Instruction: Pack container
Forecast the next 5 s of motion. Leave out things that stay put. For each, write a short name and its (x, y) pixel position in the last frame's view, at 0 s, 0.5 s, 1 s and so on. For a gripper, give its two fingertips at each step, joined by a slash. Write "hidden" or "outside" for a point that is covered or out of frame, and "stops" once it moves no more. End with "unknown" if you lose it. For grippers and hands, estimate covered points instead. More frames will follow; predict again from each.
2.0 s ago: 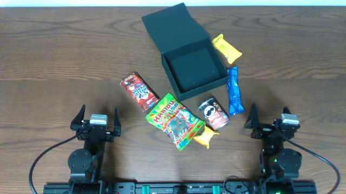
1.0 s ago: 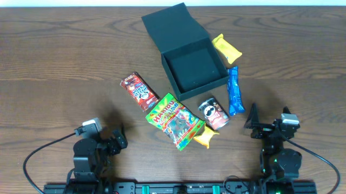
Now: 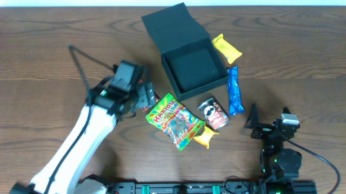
red Hello Panda packet: (139, 92) (139, 92) (139, 92) (139, 92) (139, 92) (139, 92) (139, 92) (140, 92) (154, 77) (171, 67) (181, 70)
robot's left gripper: (124, 98)/(150, 93) (141, 90)/(164, 81) (133, 103)/(148, 90) (130, 101)/(147, 84) (132, 100)/(148, 83) (131, 100)/(146, 85) (132, 97)/(141, 88) (131, 99)/(139, 92) (148, 73)/(159, 68) (167, 60)/(178, 56) (176, 67)/(188, 63)

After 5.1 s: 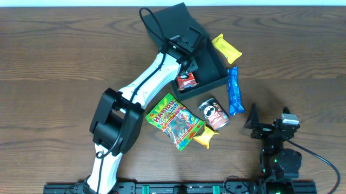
dark box with open lid: (185, 53) (184, 54) (184, 54) (184, 54) (184, 54) (183, 54) (179, 55) (175, 56) (172, 57) stops
red Hello Panda packet: (182, 73) (182, 75) (181, 75) (182, 76) (181, 76) (177, 77) (171, 78) (163, 79) (158, 79) stops
robot's left gripper: (177, 69)/(188, 65) (175, 75)/(189, 69) (178, 72)/(190, 66) (203, 56)/(204, 56) (201, 70)/(201, 70) (186, 76)/(187, 76) (182, 78)/(182, 78) (172, 81)/(172, 81) (167, 80)/(168, 80) (162, 71)/(163, 71) (157, 97)/(160, 98)

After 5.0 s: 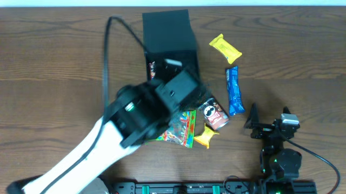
robot's left gripper: (157, 97)/(160, 98) (112, 109)/(146, 116) (120, 120)/(150, 130) stops
robot's right gripper: (254, 104)/(284, 107) (254, 104)/(284, 107) (254, 104)/(284, 107) (258, 102)/(287, 106) (256, 116)/(286, 119) (244, 125)/(275, 119) (227, 128)/(251, 112) (217, 119)/(238, 99) (210, 115)/(228, 96) (205, 122)/(222, 103) (203, 121)/(219, 104)

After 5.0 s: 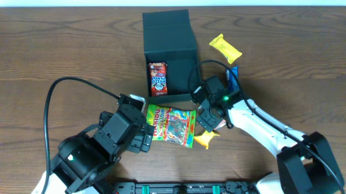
small Pringles can: (212, 114) (212, 115) (212, 115) (209, 109) (199, 90) (190, 80) (182, 79) (177, 78) (176, 77) (178, 79) (180, 79)
robot's right gripper: (203, 121)/(219, 104) (204, 118)/(217, 106) (205, 118)/(216, 107) (201, 113)/(214, 102) (190, 87)/(206, 78) (174, 77)/(191, 72) (168, 75)/(184, 73) (169, 75)/(185, 73) (166, 71)/(183, 71) (167, 71)/(183, 71) (192, 77)/(192, 77)

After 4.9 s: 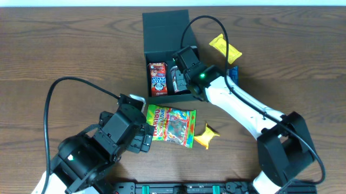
small Pringles can: (181, 79) (178, 79) (173, 80) stops
robot's right gripper: (188, 75)/(188, 75) (190, 78)/(190, 78) (182, 81)/(182, 81) (185, 75)/(185, 75) (206, 76)/(217, 72) (232, 89)/(260, 83) (218, 91)/(243, 85) (219, 90)/(243, 84) (221, 89)/(245, 85) (222, 88)/(244, 86) (226, 89)/(236, 88)

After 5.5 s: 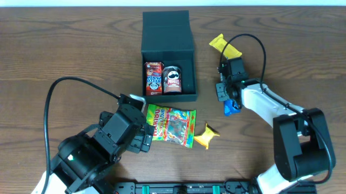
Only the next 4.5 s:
blue wrapped snack bar: (229, 91) (218, 85) (207, 78) (195, 69) (187, 75) stops
robot's right gripper: (223, 90)/(229, 89) (217, 84)/(223, 83) (200, 72)/(207, 71) (188, 66)/(194, 65) (181, 71)/(188, 71) (185, 68)/(191, 67) (189, 79)/(191, 79) (188, 83)/(188, 83) (188, 86)/(188, 86) (185, 71)/(185, 71)

